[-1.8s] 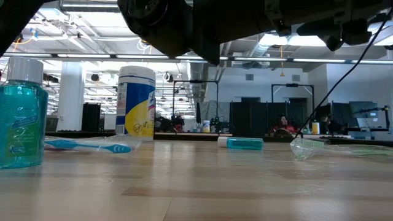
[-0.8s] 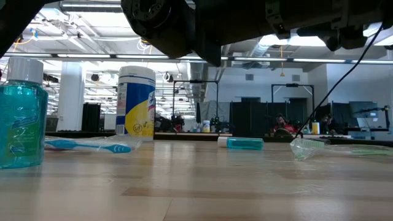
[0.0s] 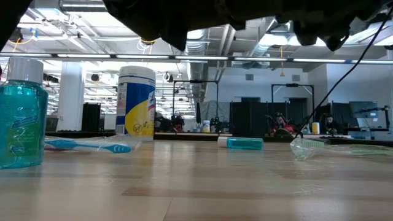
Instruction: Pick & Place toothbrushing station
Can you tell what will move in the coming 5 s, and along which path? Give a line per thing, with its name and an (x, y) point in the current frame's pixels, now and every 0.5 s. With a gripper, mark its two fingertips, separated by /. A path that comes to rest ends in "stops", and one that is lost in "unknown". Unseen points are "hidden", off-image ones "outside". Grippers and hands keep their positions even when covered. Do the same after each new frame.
robot's left gripper: outside (317, 1)/outside (208, 75)/(203, 67) (142, 101)/(136, 96) (88, 120)/(81, 116) (50, 130)/(41, 127) (33, 132)/(22, 131) (26, 132)/(14, 131) (23, 131)/(11, 131) (10, 141)/outside (1, 141)/(1, 142)

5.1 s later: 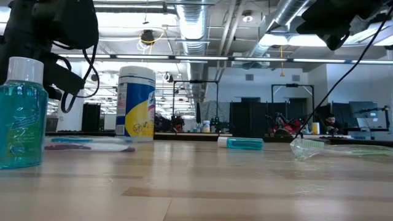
wrapped blue toothbrush: (79, 140) (91, 109) (127, 82) (164, 55) (175, 45) (179, 41) (180, 40) (181, 39) (181, 40) (178, 47) (182, 54)
robot's left gripper: outside (30, 101)/(30, 101) (69, 58)/(69, 58) (123, 30)/(123, 30) (138, 15)/(138, 15) (140, 14)/(140, 14) (141, 11)/(141, 11) (142, 9)/(142, 9) (142, 5)/(142, 5) stops
robot's right gripper: (303, 21)/(298, 32) (300, 20)/(296, 31) (286, 18)/(282, 27) (262, 5)/(258, 12) (227, 18)/(225, 20) (212, 12)/(210, 14) (199, 7)/(196, 7) outside (166, 16)/(164, 14) (156, 40)/(155, 35) (160, 45)/(160, 45)

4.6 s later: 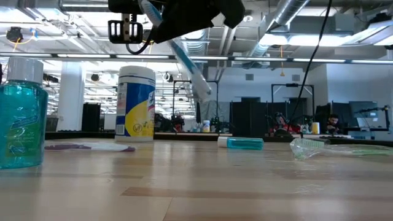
wrapped blue toothbrush: (177, 49) (183, 55) (198, 49) (244, 23) (305, 15) (357, 10) hidden hidden hidden hidden hidden
robot's left gripper: (143, 3)/(143, 3) (143, 3)/(143, 2) outside outside outside outside outside outside stops
robot's right gripper: (157, 40)/(156, 36) (160, 46)/(160, 45) (168, 32)/(168, 32) outside outside outside outside outside outside outside outside

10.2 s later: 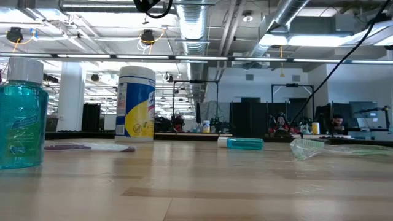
robot's right gripper: outside outside outside outside outside outside/(378, 11) (364, 58)/(357, 67) (348, 106)/(344, 111) (352, 138)/(349, 141) (344, 135)/(341, 138) (350, 145)/(347, 146)

